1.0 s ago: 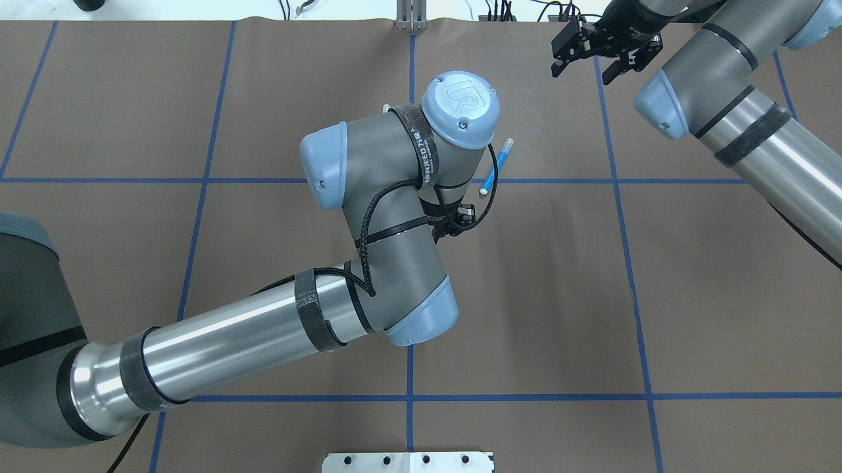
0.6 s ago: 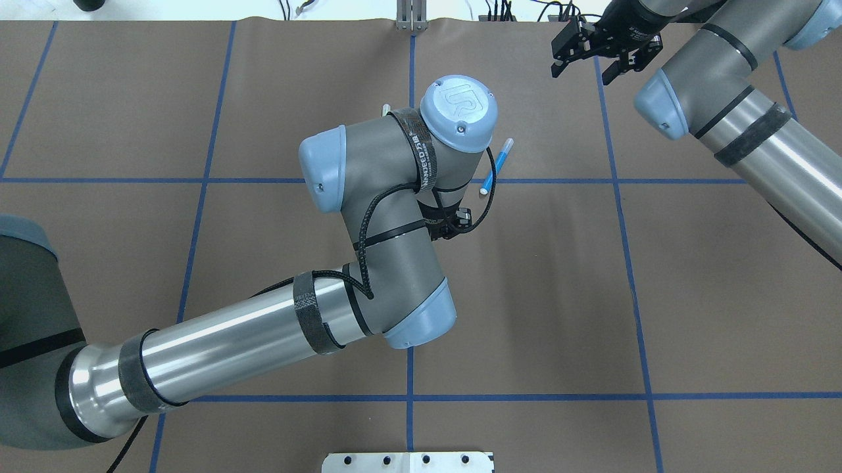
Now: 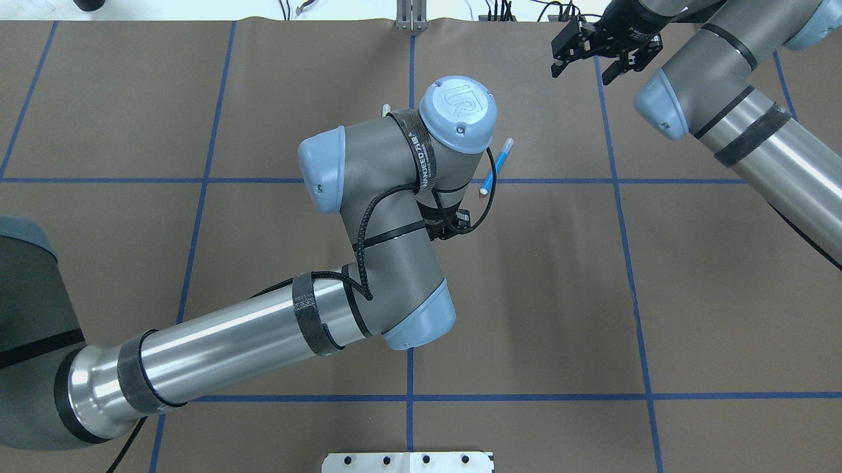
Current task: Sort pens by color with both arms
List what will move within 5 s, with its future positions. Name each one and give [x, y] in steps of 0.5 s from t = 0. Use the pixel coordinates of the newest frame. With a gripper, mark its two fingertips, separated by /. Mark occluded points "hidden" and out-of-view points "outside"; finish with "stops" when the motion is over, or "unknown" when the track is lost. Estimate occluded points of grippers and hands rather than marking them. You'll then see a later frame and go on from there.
yellow marker: hidden hidden [413, 237] [400, 173] [387, 109] [367, 62] [338, 46] [327, 62] [332, 102] [322, 129] [313, 126]
robot's left gripper: [410, 242]/[422, 243] [412, 241]/[422, 241] [408, 212]/[420, 212] [405, 156]/[418, 156] [371, 85]/[383, 84] [352, 31]/[362, 28] [314, 31]/[323, 29] [304, 49]/[312, 48] [318, 76]/[327, 75] [313, 84]/[346, 79] [319, 99]/[362, 94]

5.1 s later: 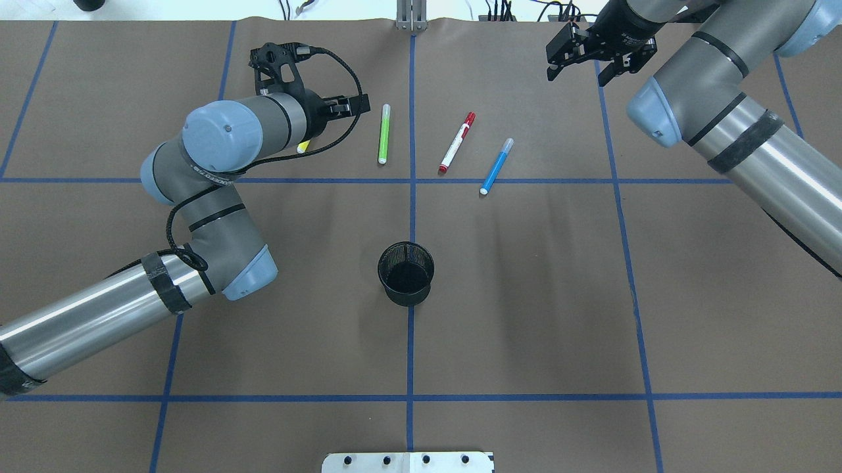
robot's left gripper: [318, 105]/[362, 100] [274, 118]/[325, 126] [154, 95]/[206, 117] outside/[42, 112] outside outside outside outside stops
robot's right gripper: [551, 77]/[597, 82] [570, 84]/[617, 88] [641, 98]/[689, 100] [765, 127]/[812, 118] outside outside outside stops

